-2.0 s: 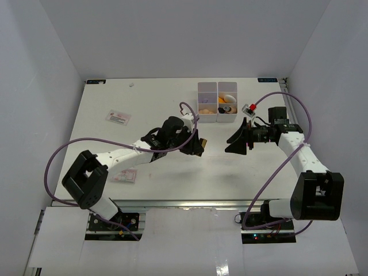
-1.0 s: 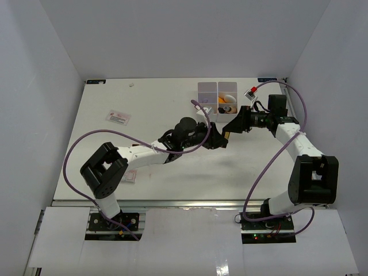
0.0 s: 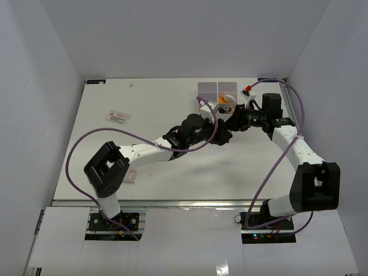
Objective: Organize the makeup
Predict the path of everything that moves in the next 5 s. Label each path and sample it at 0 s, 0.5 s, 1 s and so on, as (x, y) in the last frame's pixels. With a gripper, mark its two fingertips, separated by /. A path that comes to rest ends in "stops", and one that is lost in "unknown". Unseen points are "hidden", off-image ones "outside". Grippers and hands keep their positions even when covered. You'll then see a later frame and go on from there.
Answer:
black and gold lipstick: (228, 134) (230, 120) hidden hidden hidden hidden hidden hidden hidden hidden hidden
black and gold lipstick: hidden (140, 148) hidden hidden hidden hidden hidden (140, 148) (140, 148) (143, 145) (181, 138)
robot's left gripper: (221, 130)/(232, 135) (201, 136)/(215, 142) (152, 137)/(168, 141) (148, 139)/(165, 142) (148, 139)/(164, 142) (147, 141)/(164, 143) (144, 150)/(160, 146) (132, 156)/(140, 143) (137, 151)/(143, 141) (141, 148)/(144, 144) (183, 135)/(187, 134)
robot's right gripper: (221, 126)/(224, 125) (224, 113)/(228, 111) (214, 87)/(219, 84) (215, 78)/(220, 75) (219, 74)/(224, 70) (221, 77)/(231, 71) (216, 106)/(222, 95) (218, 141)/(220, 130) (220, 140)/(222, 129) stops

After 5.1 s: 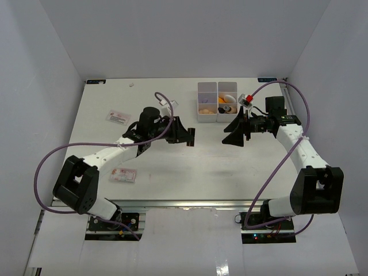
black and gold lipstick: (191, 137) (215, 145) (217, 147) (217, 148) (217, 148) (216, 149) (214, 151) (215, 150) (216, 151) (216, 150) (220, 146)
robot's left gripper: (191, 138)/(193, 138) (215, 146)/(216, 149) (219, 147)/(219, 150) (219, 147)/(220, 150) (218, 147)/(219, 151) (216, 151)/(216, 154) (215, 151)/(216, 154) (216, 150)/(217, 153) (216, 150)/(217, 153) (214, 145)/(218, 154) (201, 135)/(208, 149)
robot's right gripper: (222, 141)/(224, 130) (221, 136)/(222, 129) (217, 147)/(213, 135) (216, 148)/(213, 142) (216, 148)/(214, 140) (216, 147)/(214, 137) (216, 147)/(214, 138) (216, 146)/(214, 140) (216, 146)/(215, 143) (216, 147)/(215, 143) (221, 150)/(220, 146)

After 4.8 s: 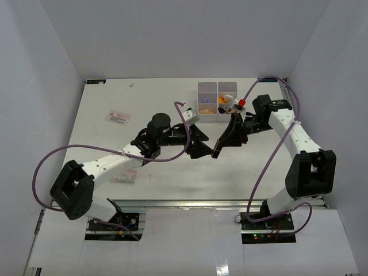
black and gold lipstick: (217, 149) (224, 143) (230, 136) (230, 115) (227, 89) (228, 83) (231, 84) (232, 88) stops
robot's left gripper: (209, 139)/(214, 151) (175, 135)/(188, 149) (163, 137)/(179, 149) (162, 137)/(178, 148) (159, 137)/(176, 147) (157, 137)/(174, 147) (157, 138)/(174, 147) (155, 149)/(171, 151) (131, 166)/(142, 155) (124, 182)/(134, 165) (125, 180)/(135, 164)
robot's right gripper: (218, 145)/(218, 142) (225, 145)/(227, 141) (229, 135)/(232, 132) (231, 113)/(234, 110) (227, 84)/(231, 82) (228, 79)/(232, 78) (229, 79)/(233, 78) (225, 86)/(237, 81) (221, 126)/(227, 113) (222, 140)/(226, 128) (222, 141)/(226, 128)

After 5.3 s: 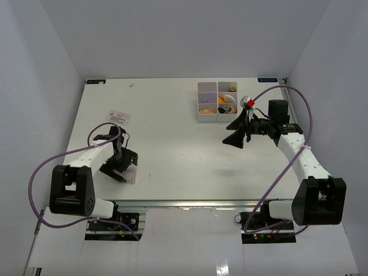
pink patterned flat case: (124, 175) (124, 176) (125, 176) (124, 176) (124, 176) (124, 176) (125, 175) (145, 160) (185, 135) (207, 137) (215, 133)
robot's left gripper: (125, 180)/(135, 165) (125, 180)/(135, 165) (124, 180)/(135, 165) (123, 182)/(134, 167) (121, 180)/(132, 164) (123, 186)/(134, 170) (124, 185)/(133, 172) (139, 169)/(149, 159) (188, 141)/(197, 142) (205, 139)/(215, 146) (210, 135)/(220, 142)
robot's right gripper: (222, 140)/(226, 128) (222, 140)/(226, 128) (222, 140)/(226, 129) (222, 140)/(226, 129) (222, 140)/(226, 129) (222, 140)/(226, 129) (222, 140)/(227, 129) (222, 141)/(227, 130) (222, 136)/(225, 127) (213, 126)/(221, 124) (211, 124)/(217, 123)

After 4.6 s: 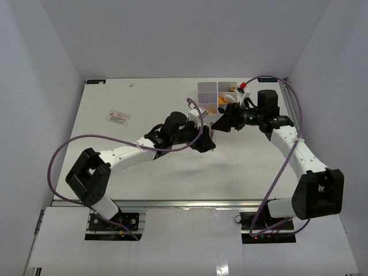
pink patterned flat case: (210, 137) (216, 133) (216, 130) (215, 112) (212, 87) (207, 81) (206, 85) (205, 87) stops
robot's left gripper: (206, 139)/(215, 145) (210, 136)/(220, 142) (209, 134)/(219, 140) (191, 130)/(206, 140) (147, 139)/(165, 145) (145, 138)/(163, 144) (144, 138)/(162, 143) (144, 138)/(162, 143) (136, 139)/(152, 137) (123, 126)/(136, 115) (115, 128)/(125, 116)
robot's right gripper: (212, 126)/(221, 124) (211, 124)/(216, 123) (213, 124)/(214, 124) (214, 110)/(216, 109) (208, 77)/(209, 76) (203, 78)/(204, 76) (202, 80)/(203, 78) (200, 87)/(205, 76) (212, 113)/(218, 99) (218, 145)/(222, 133) (218, 145)/(222, 132)

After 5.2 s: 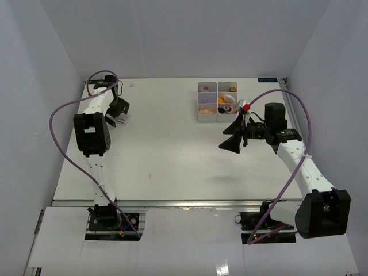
clear false eyelash case: (118, 117) (119, 117) (120, 117) (134, 119) (161, 130) (188, 143) (201, 143) (206, 140) (208, 139) (206, 135) (212, 114)
robot's left gripper: (114, 126)/(125, 114) (116, 125)/(126, 113) (118, 125)/(127, 113) (120, 124)/(128, 116) (161, 128)/(171, 127) (184, 148)/(190, 155) (194, 146)/(202, 155) (199, 141)/(209, 150) (198, 140)/(208, 149) (195, 135)/(207, 148) (170, 134)/(185, 147)
robot's right gripper: (218, 145)/(223, 132) (219, 145)/(223, 132) (219, 145)/(223, 132) (219, 145)/(224, 132) (219, 149)/(222, 136) (209, 136)/(209, 125) (204, 133)/(209, 129) (205, 133)/(209, 132) (207, 132)/(208, 131) (208, 127)/(209, 127) (213, 112)/(214, 111)

